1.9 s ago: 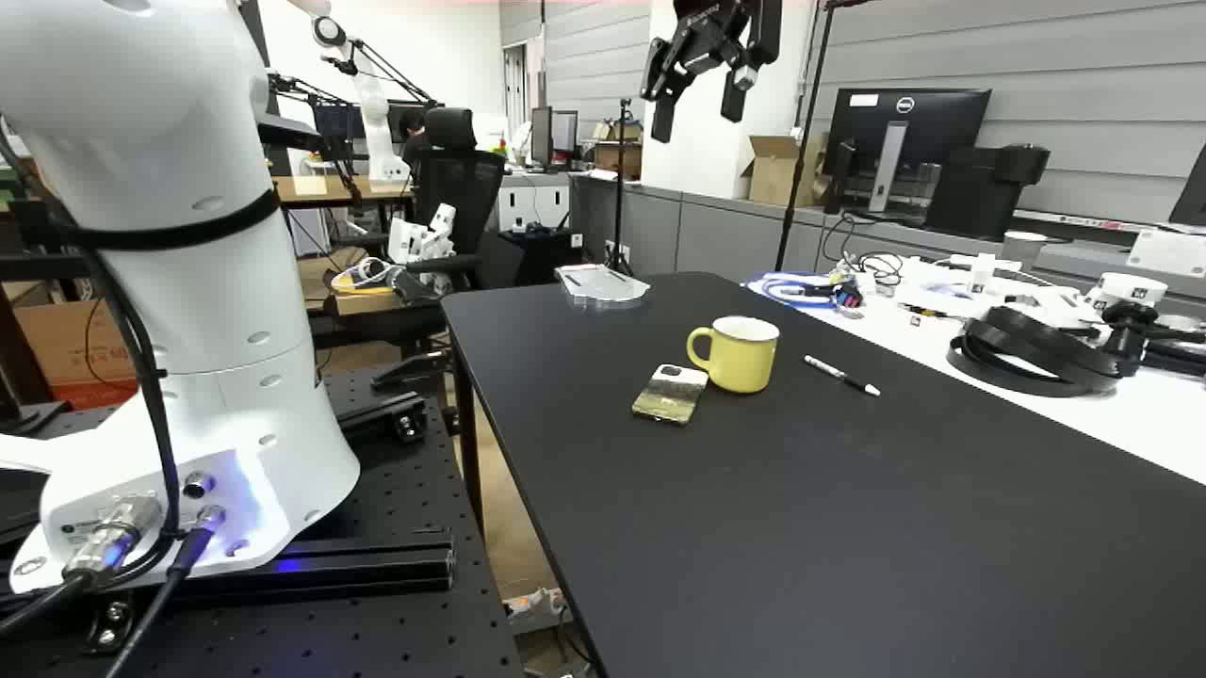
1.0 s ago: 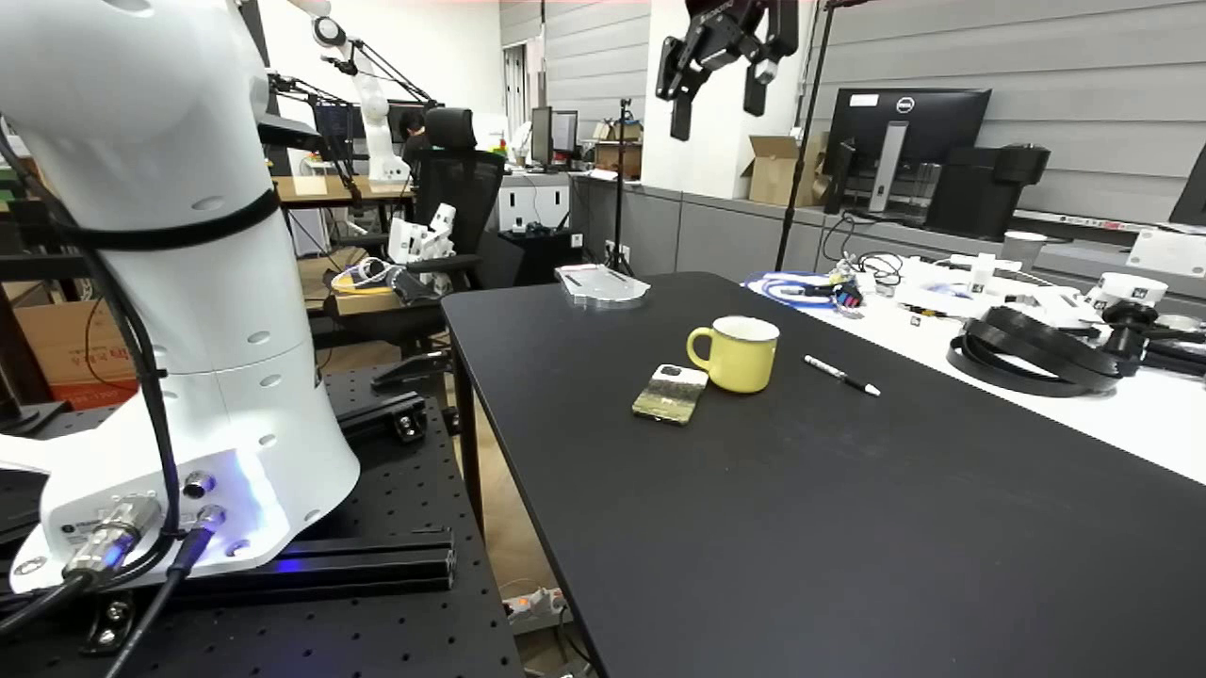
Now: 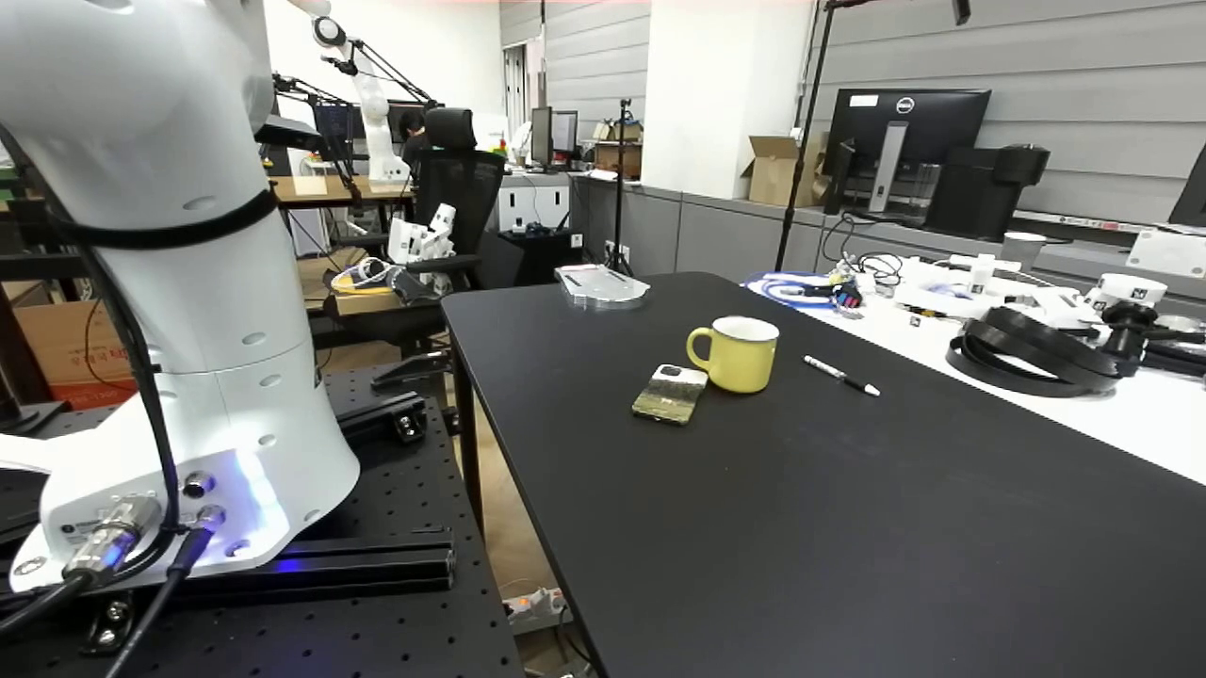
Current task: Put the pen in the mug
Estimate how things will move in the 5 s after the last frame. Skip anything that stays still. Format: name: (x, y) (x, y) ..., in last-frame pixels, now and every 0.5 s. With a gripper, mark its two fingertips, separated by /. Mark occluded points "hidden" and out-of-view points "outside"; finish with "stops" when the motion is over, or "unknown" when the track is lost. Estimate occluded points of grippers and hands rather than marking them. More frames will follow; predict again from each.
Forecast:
gripper: outside/(971, 16) (1098, 16)/(1011, 47) (1020, 51)/(970, 71) (1024, 52)/(974, 72) (980, 126)/(935, 145) (920, 254)/(881, 271) (895, 322)/(859, 334) (878, 347)/(843, 356) (875, 356)/(840, 365) (858, 358)/(825, 366) (847, 359)/(816, 369)

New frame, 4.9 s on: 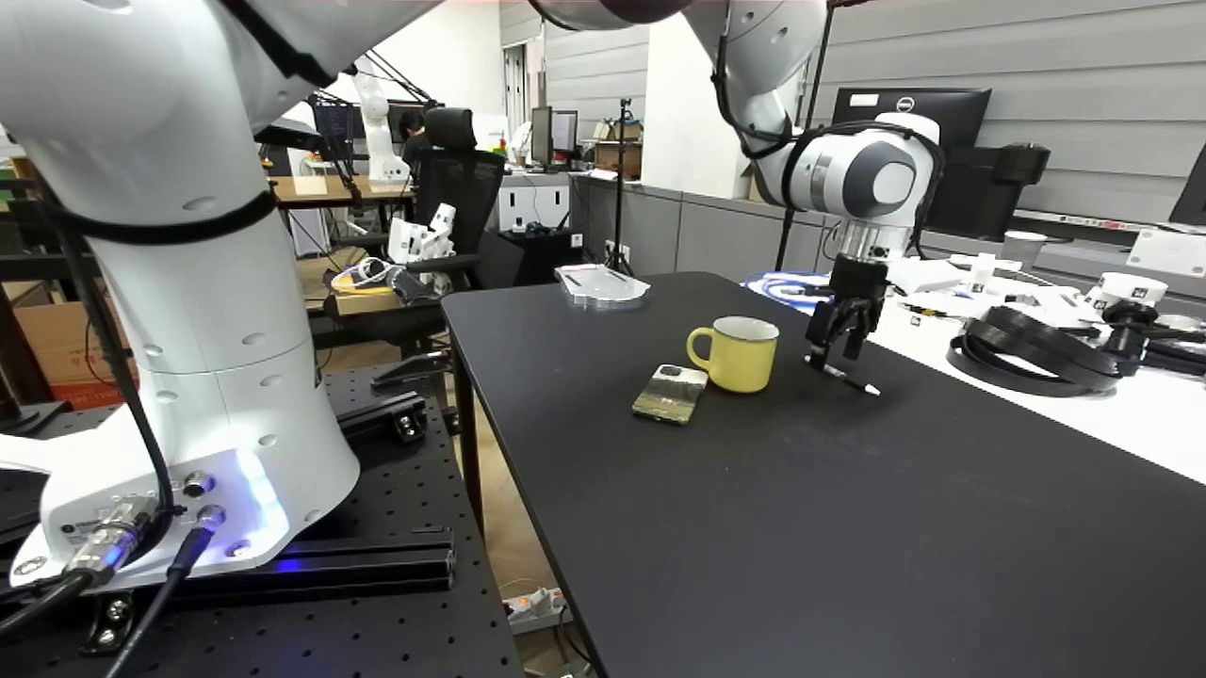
black and white pen: (842, 375) (842, 375) (855, 374) (878, 333) (878, 248) (833, 195) (798, 192) (779, 214) (759, 237) (749, 260) (752, 284)
gripper: (849, 357)/(818, 367) (842, 364)/(814, 375) (843, 365)/(831, 370) (870, 341)/(865, 343) (880, 235)/(875, 238) (834, 187)/(826, 188) (796, 183)/(788, 182) (775, 206)/(768, 205) (753, 227)/(747, 226) (754, 246)/(747, 246) (758, 274)/(752, 274)

